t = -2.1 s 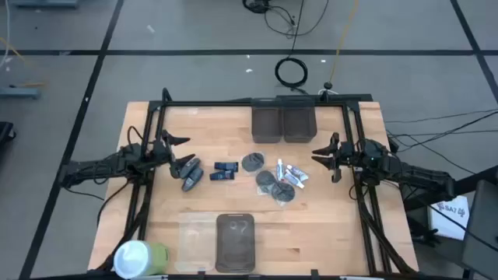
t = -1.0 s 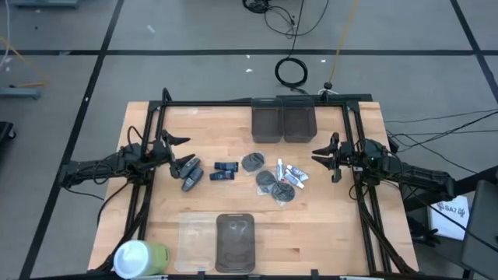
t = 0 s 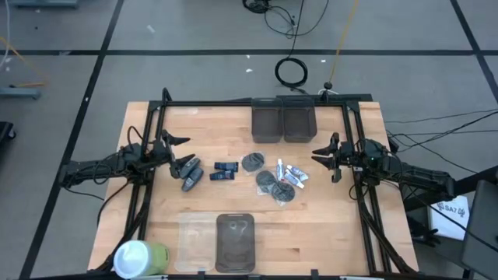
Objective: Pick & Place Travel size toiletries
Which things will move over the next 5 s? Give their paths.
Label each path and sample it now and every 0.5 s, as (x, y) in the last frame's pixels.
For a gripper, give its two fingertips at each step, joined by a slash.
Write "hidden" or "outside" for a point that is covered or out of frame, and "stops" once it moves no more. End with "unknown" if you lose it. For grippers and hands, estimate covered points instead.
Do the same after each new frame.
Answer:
robot's right gripper: (310, 159)/(310, 155) (310, 159)/(310, 155) (314, 154)/(313, 150) (313, 155)/(312, 151) (308, 159)/(308, 155) (307, 169)/(306, 165) (306, 181)/(301, 167) (293, 170)/(296, 157) (297, 175)/(301, 164) (294, 177)/(298, 166) (295, 177)/(299, 167)

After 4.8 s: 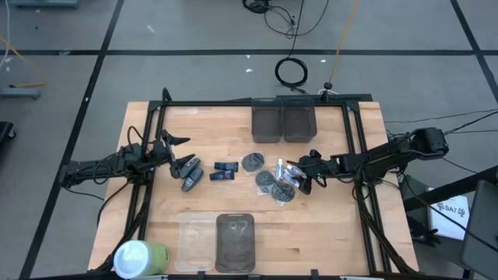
white and purple toothpaste tube: (298, 173) (298, 173) (298, 172) (298, 172) (298, 172) (299, 171) (300, 169) (301, 167) (303, 165) (305, 156) (306, 147)
robot's right gripper: (295, 177)/(299, 167) (296, 175)/(299, 167) (297, 174)/(298, 169) (296, 173)/(297, 170) (296, 173)/(297, 169) (295, 173)/(296, 170) (296, 171)/(297, 167) (298, 168)/(299, 165) (300, 167)/(301, 164) (301, 158)/(302, 154) (303, 148)/(305, 145)

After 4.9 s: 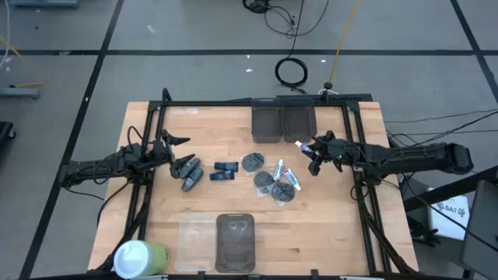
white and purple toothpaste tube: (306, 149) (309, 140) (307, 130) (303, 121) (301, 112) (300, 118) (298, 120) stops
robot's right gripper: (303, 150)/(304, 146) (306, 141)/(308, 138) (305, 130)/(308, 127) (301, 124)/(304, 122) (298, 114)/(300, 112) (296, 120)/(299, 118) (296, 121)/(299, 118) (297, 122)/(301, 118) (297, 129)/(299, 124) (296, 166)/(295, 161) (299, 190)/(297, 184)

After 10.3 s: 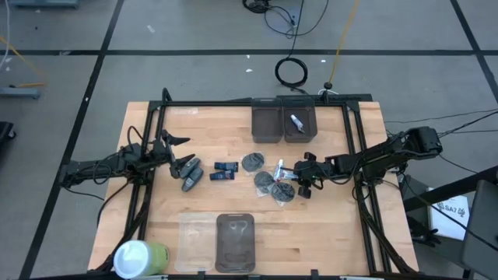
white and blue toothpaste tube: (291, 175) (292, 174) (292, 174) (292, 172) (292, 171) (291, 168) (292, 165) (293, 164) (295, 160) (297, 150) (300, 142)
robot's right gripper: (293, 178)/(294, 174) (293, 178)/(294, 174) (293, 178)/(294, 174) (293, 177)/(293, 174) (291, 174)/(292, 170) (291, 171)/(292, 166) (293, 168)/(293, 164) (293, 167)/(293, 163) (293, 164)/(294, 160) (296, 151)/(298, 147) (302, 140)/(304, 137)

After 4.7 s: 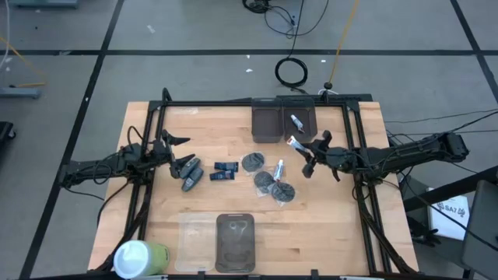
white and blue toothpaste tube: (298, 146) (302, 138) (305, 126) (303, 118) (298, 117) (296, 117) (293, 122) stops
robot's right gripper: (297, 148)/(299, 144) (302, 141)/(305, 137) (302, 132)/(305, 129) (303, 117)/(306, 115) (296, 117)/(299, 115) (296, 120)/(299, 118) (295, 121)/(299, 117) (290, 122)/(296, 117) (283, 127)/(286, 121) (272, 163)/(272, 154) (273, 171)/(274, 163)

